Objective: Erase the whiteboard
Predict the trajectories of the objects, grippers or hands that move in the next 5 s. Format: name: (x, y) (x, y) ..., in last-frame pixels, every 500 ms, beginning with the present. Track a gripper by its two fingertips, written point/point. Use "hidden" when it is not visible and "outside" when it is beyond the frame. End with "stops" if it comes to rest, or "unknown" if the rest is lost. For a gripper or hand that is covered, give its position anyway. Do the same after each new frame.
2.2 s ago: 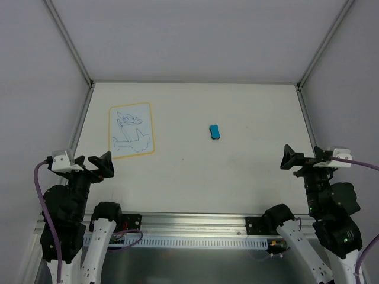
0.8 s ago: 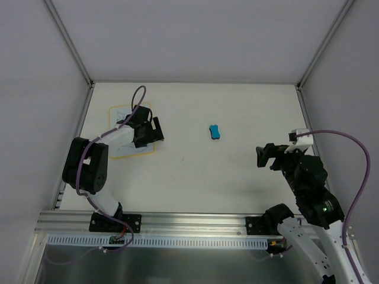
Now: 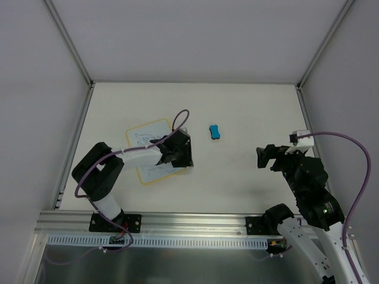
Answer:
yellow-framed whiteboard: (155, 150) (174, 168) (175, 170) (175, 170) (175, 170) (175, 170) (179, 169) (186, 167) (191, 166) (192, 166) (194, 166)
blue eraser: (214, 132) (214, 132) (214, 132) (214, 132) (207, 135) (189, 147) (189, 155) (201, 154) (205, 154) (202, 154) (185, 150)
robot's left gripper: (187, 166)/(193, 165) (207, 186)/(218, 188) (167, 154)/(186, 152) (139, 162)/(158, 157) (137, 167)/(155, 162) (133, 168)/(149, 162) (138, 168)/(146, 164) (157, 160)/(158, 160) (160, 157)/(162, 156) (164, 152)/(164, 152) (165, 152)/(165, 152)
robot's right gripper: (259, 148)/(282, 146) (249, 149)/(271, 146) (223, 138)/(242, 135) (209, 129)/(222, 127) (211, 134)/(216, 133) (179, 153)/(184, 150) (188, 158)/(194, 156) (202, 155)/(208, 153) (204, 155)/(209, 153) (200, 156)/(205, 154) (183, 151)/(189, 149)

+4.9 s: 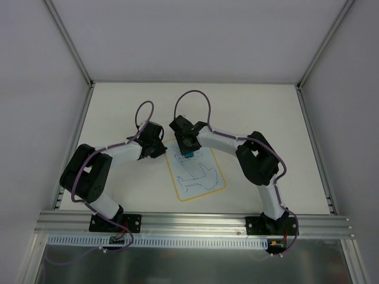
blue eraser: (188, 150) (181, 149) (187, 150) (206, 154) (181, 159) (209, 160) (185, 174) (212, 167) (199, 176) (207, 179) (200, 185)
robot's right gripper: (185, 152)/(191, 150) (175, 151)/(181, 149) (189, 151)/(195, 150) (202, 156)/(208, 154) (176, 160)/(182, 159) (210, 161)/(215, 161) (182, 176)/(187, 174) (211, 168)/(217, 168) (186, 183)/(192, 181) (209, 179)/(215, 178) (187, 191)/(193, 188)

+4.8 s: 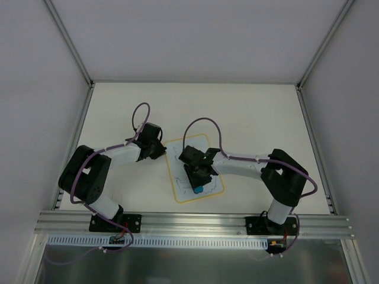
yellow-framed whiteboard: (193, 167) (193, 167) (190, 167) (187, 164) stops
blue eraser: (197, 186) (206, 184) (209, 181) (203, 179) (203, 179) (203, 179) (203, 179) (202, 179) (200, 178) (198, 177) (199, 172)
robot's left gripper: (165, 152)/(165, 152) (164, 152)/(164, 152) (159, 153)/(163, 151) (154, 156)/(169, 150) (175, 167)/(193, 165) (191, 172)/(206, 173) (195, 174)/(208, 174) (199, 176)/(206, 176) (197, 175)/(203, 176) (195, 173)/(201, 174) (199, 168)/(204, 170)
robot's right gripper: (194, 188)/(199, 185) (203, 185)/(209, 184) (206, 182)/(212, 180) (196, 179)/(212, 175) (218, 165)/(237, 165) (221, 169)/(239, 169) (221, 169)/(237, 170) (220, 169)/(236, 170) (213, 164)/(222, 164) (206, 157)/(207, 157) (206, 156)/(206, 156)

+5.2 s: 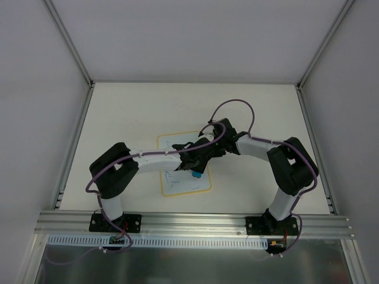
blue eraser: (199, 170) (199, 172) (196, 180) (189, 184) (188, 181) (187, 180) (186, 180) (186, 180) (194, 177) (201, 175) (199, 177)
robot's left gripper: (198, 166)/(203, 168) (199, 168)/(204, 170) (199, 176)/(204, 179) (181, 179)/(187, 180) (187, 176)/(192, 178) (180, 171)/(195, 174) (180, 176)/(190, 177) (184, 177)/(189, 177) (195, 175)/(200, 177) (199, 172)/(204, 173) (198, 169)/(203, 170)

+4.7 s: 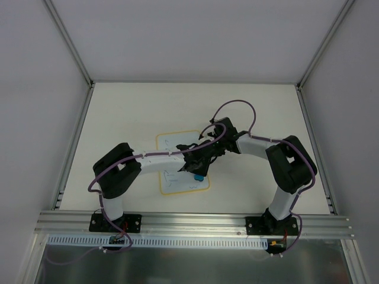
blue eraser: (201, 173) (199, 180) (196, 187) (182, 188) (190, 189) (190, 182) (192, 174) (196, 171) (198, 176) (194, 176) (188, 171)
robot's left gripper: (199, 171)/(204, 172) (199, 171)/(203, 172) (195, 185)/(199, 187) (180, 186)/(185, 188) (192, 188)/(196, 191) (186, 176)/(191, 177) (192, 172)/(196, 175) (195, 168)/(200, 170) (195, 173)/(200, 174) (197, 181)/(202, 182) (186, 167)/(191, 168)

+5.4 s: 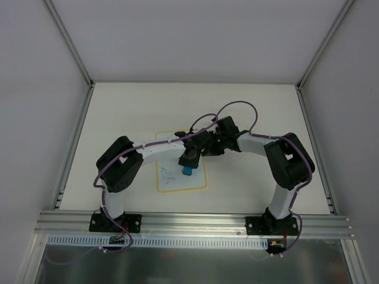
blue eraser: (189, 168) (192, 168) (194, 168) (195, 168) (196, 168) (198, 173) (196, 176) (194, 173) (197, 173) (195, 175) (188, 173)
robot's left gripper: (188, 166)/(192, 167) (190, 167)/(195, 168) (193, 166)/(198, 168) (193, 167)/(198, 168) (194, 167)/(199, 168) (197, 170)/(202, 172) (194, 177)/(199, 178) (191, 169)/(196, 171) (194, 169)/(198, 171) (198, 174)/(203, 176) (177, 172)/(182, 173)
robot's right gripper: (203, 154)/(203, 154) (206, 150)/(208, 151) (205, 146)/(207, 147) (201, 144)/(203, 145) stops

